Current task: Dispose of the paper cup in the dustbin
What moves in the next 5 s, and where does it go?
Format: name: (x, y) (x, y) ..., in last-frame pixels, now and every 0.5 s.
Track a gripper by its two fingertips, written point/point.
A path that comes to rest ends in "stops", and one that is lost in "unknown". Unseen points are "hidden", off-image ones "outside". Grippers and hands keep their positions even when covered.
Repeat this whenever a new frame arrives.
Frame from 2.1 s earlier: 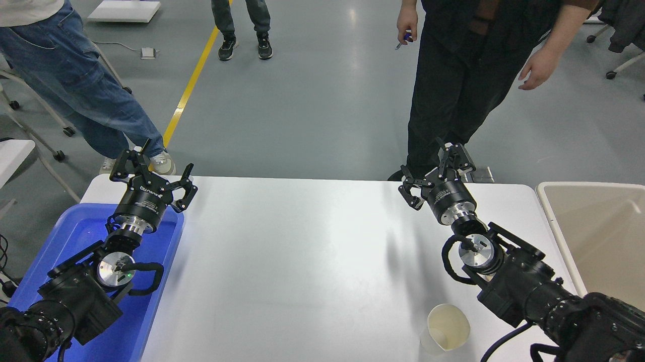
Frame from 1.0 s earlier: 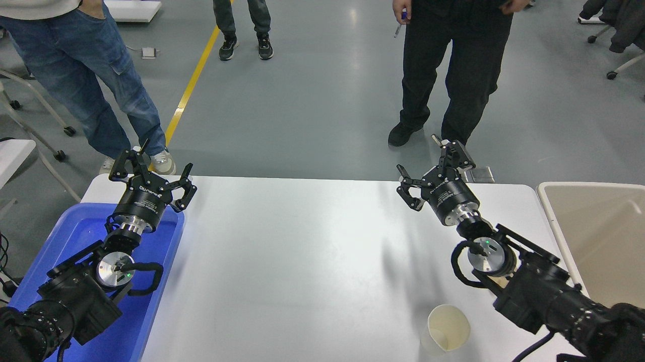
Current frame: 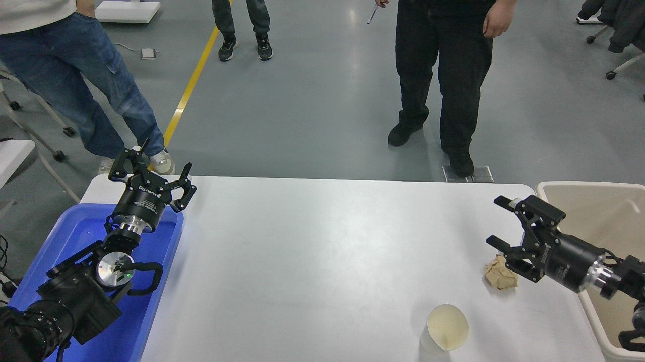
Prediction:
white paper cup: (444, 331) (444, 331) (444, 331) (444, 331) (444, 331) (444, 331) (444, 331) (436, 330) (425, 324) (428, 321) (448, 311)
right gripper: (497, 200)/(489, 239) (489, 270)/(492, 277) (468, 297)/(471, 303) (450, 300)/(457, 307) (448, 311)/(457, 320) (446, 317)/(456, 326) (442, 322)/(454, 331) (437, 321)/(450, 331) (439, 316)/(450, 324) (441, 314)/(453, 322) (463, 302)/(476, 311)

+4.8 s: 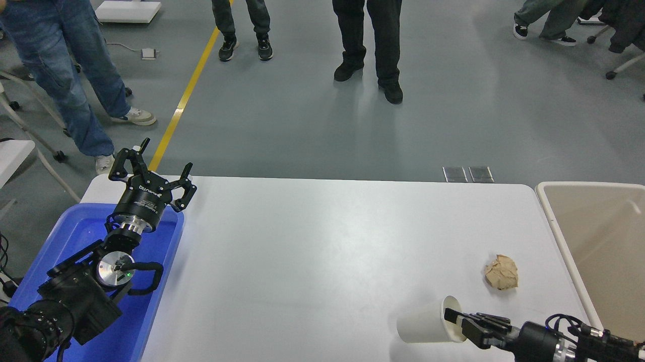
white paper cup: (432, 320) (471, 298) (515, 270) (588, 194) hidden hidden hidden (636, 279) (630, 285) hidden hidden
right gripper: (445, 313)/(458, 321) (488, 288)/(501, 298) (534, 260)/(548, 269) (621, 194)/(630, 202) outside outside outside outside (644, 296)/(635, 306) (643, 298)/(628, 313) (644, 309)/(630, 316)

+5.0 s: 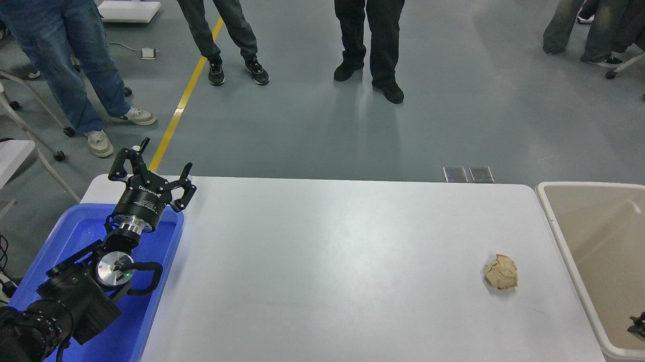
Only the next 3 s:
right gripper: (644, 312)/(630, 318) (640, 199)/(612, 237) (617, 156)/(590, 196) (557, 138)/(532, 178) (488, 131)/(461, 169) (450, 136)/(420, 169) (443, 144)/(410, 175)

